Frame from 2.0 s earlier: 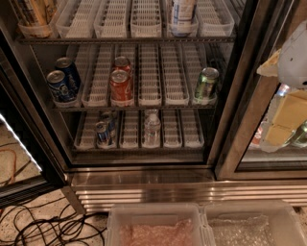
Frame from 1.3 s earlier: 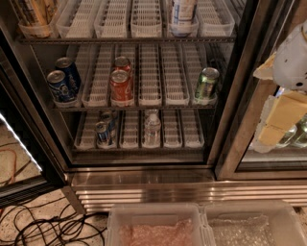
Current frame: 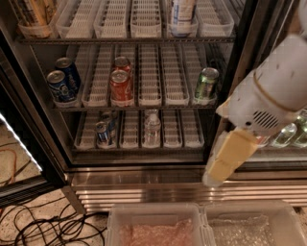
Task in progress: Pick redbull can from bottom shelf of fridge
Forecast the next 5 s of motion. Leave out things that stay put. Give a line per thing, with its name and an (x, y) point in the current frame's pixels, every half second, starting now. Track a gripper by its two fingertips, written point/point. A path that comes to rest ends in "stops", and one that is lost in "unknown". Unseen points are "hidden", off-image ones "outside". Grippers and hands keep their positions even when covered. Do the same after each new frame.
robot gripper with yellow fingers: (209, 184)/(217, 111) (167, 206)/(192, 144) (154, 206)/(183, 148) (147, 205)/(177, 151) (129, 213)/(160, 166) (116, 204)/(146, 163) (113, 201)/(143, 162) (109, 194)/(144, 165) (110, 179)/(146, 160) (111, 166)/(148, 153) (107, 165)/(144, 152)

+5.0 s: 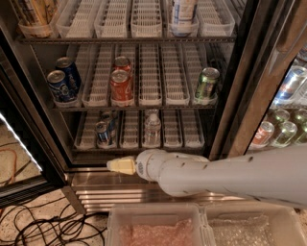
robot gripper with yellow fingers: (107, 165)/(144, 152) (96, 162)/(138, 147) (89, 159)/(136, 142) (87, 157)/(132, 139) (84, 153)/(128, 135) (86, 147)/(124, 131) (87, 142)/(122, 128) (89, 138)/(121, 126) (90, 135)/(120, 123) (93, 133)/(118, 124) (95, 132)/(116, 125)

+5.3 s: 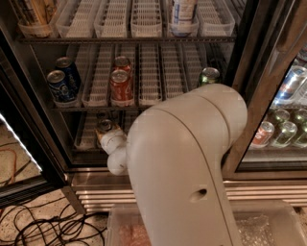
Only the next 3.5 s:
blue and silver Red Bull can: (106, 133) (107, 134) (108, 136) (109, 140) (110, 147) (111, 148) (114, 161) (117, 179)
robot gripper with yellow fingers: (97, 131)/(114, 126) (97, 131)/(115, 127) (99, 133)/(117, 129) (99, 137)/(118, 133) (101, 145)/(119, 140) (101, 145)/(120, 141) (104, 157)/(123, 154) (108, 174)/(127, 171)

